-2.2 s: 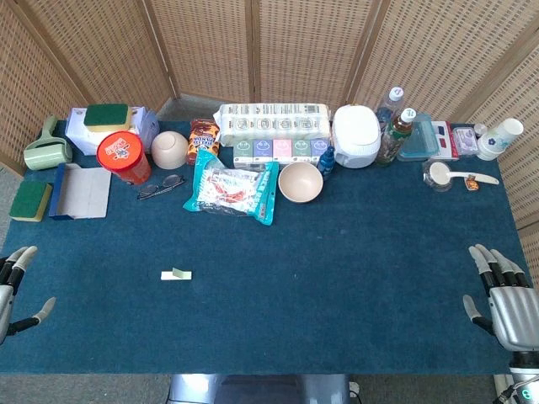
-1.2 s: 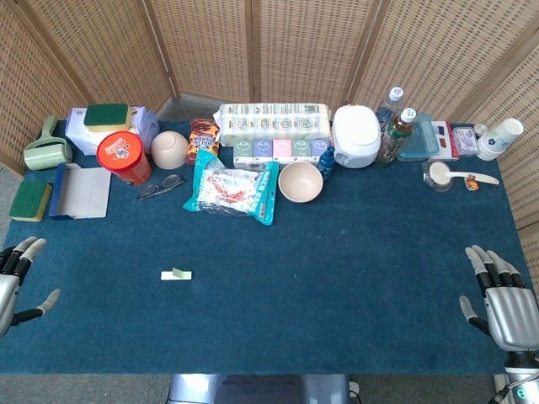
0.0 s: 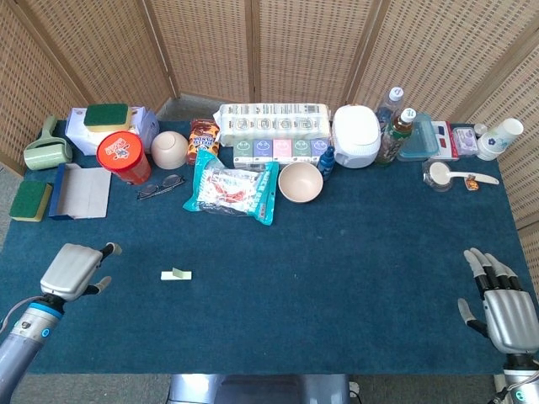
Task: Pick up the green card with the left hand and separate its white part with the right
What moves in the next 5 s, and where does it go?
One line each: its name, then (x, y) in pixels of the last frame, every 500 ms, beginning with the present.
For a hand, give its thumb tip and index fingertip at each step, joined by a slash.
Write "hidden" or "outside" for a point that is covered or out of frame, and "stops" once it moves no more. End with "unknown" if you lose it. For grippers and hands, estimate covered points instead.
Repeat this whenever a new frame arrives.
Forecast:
pale green sticky note pad: (176, 274) (176, 274) (176, 274) (176, 274) (176, 274) (176, 275) (174, 276) (173, 276) (164, 267) (155, 257) (162, 254)
pale paper strip: hidden hidden hidden hidden hidden hidden hidden (182, 283) (174, 276) (165, 267) (173, 264)
left robot hand: (109, 279)/(119, 252) (127, 277)/(135, 257) (141, 279)/(148, 261) (154, 281)/(162, 265) (163, 283)/(171, 267) (165, 283)/(171, 269) (165, 283)/(171, 271) (160, 280)/(166, 270) (149, 271)/(155, 260) (139, 262)/(146, 251) (147, 257)/(154, 246)
right robot hand: (461, 300)/(467, 252) (460, 301)/(466, 253) (463, 303)/(469, 255) (467, 306)/(475, 258) (471, 308)/(480, 260) (474, 310)/(484, 262) (477, 312)/(488, 264) (476, 311)/(487, 263) (470, 308)/(480, 260) (459, 304)/(468, 256) (436, 298)/(443, 249)

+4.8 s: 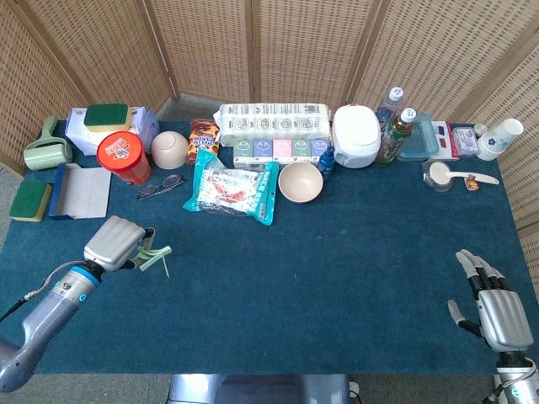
pale green sticky note pad: (154, 256) (174, 250) (206, 247) (228, 243) (244, 237) (253, 238) (258, 243) (262, 246) (265, 248) stops
pale paper strip: (166, 266) (184, 261) (216, 257) (238, 255) (254, 250) (263, 250) (269, 255) (272, 258) (276, 260) (279, 260) (281, 260)
left robot hand: (139, 260)/(146, 249) (159, 252)/(167, 242) (192, 247)/(199, 239) (214, 242)/(221, 234) (230, 237)/(237, 229) (239, 237)/(246, 229) (245, 242)/(251, 234) (249, 245)/(255, 238) stops
right robot hand: (451, 302)/(458, 253) (414, 293)/(420, 243) (369, 280)/(369, 232) (346, 270)/(346, 222) (325, 269)/(320, 236) (308, 273)/(303, 249) (294, 273)/(289, 253) (285, 272)/(279, 254) (279, 272)/(272, 256) (278, 272)/(273, 260) (279, 269)/(275, 261)

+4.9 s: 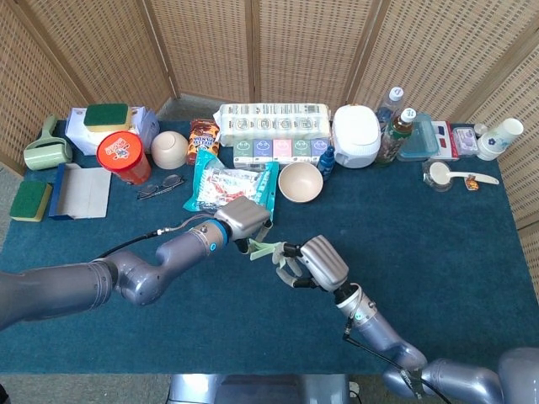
right robot hand: (279, 269)/(275, 262) (280, 268)/(275, 259) (280, 267)/(278, 262) (280, 267)/(279, 263) (281, 267)/(280, 261) (282, 267)/(277, 256) (284, 266)/(277, 252) (287, 263)/(280, 250) (289, 261)/(281, 248) (295, 258)/(285, 242) (291, 260)/(279, 242)

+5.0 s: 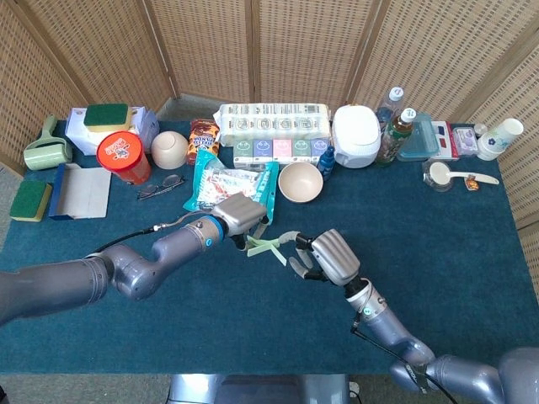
pale green sticky note pad: (263, 246) (264, 246) (265, 246) (265, 246) (264, 247) (264, 247) (255, 243) (241, 240) (232, 238) (241, 252) (249, 261)
pale paper strip: (279, 255) (278, 256) (279, 257) (279, 257) (280, 257) (282, 255) (293, 254) (304, 255) (295, 263) (287, 269) (287, 269)
left robot hand: (250, 244)/(256, 237) (252, 245)/(257, 237) (252, 245)/(258, 237) (252, 245)/(258, 237) (251, 246)/(258, 238) (251, 246)/(258, 238) (241, 242)/(248, 235) (227, 240)/(234, 233) (218, 239)/(225, 231) (221, 238)/(231, 222) (199, 237)/(207, 208)
right robot hand: (291, 259)/(280, 242) (286, 263)/(274, 246) (283, 265)/(275, 252) (283, 264)/(278, 257) (284, 263)/(282, 259) (286, 262)/(284, 258) (292, 259)/(290, 255) (301, 260)/(299, 255) (309, 262)/(299, 240) (317, 261)/(304, 226) (343, 253)/(333, 218)

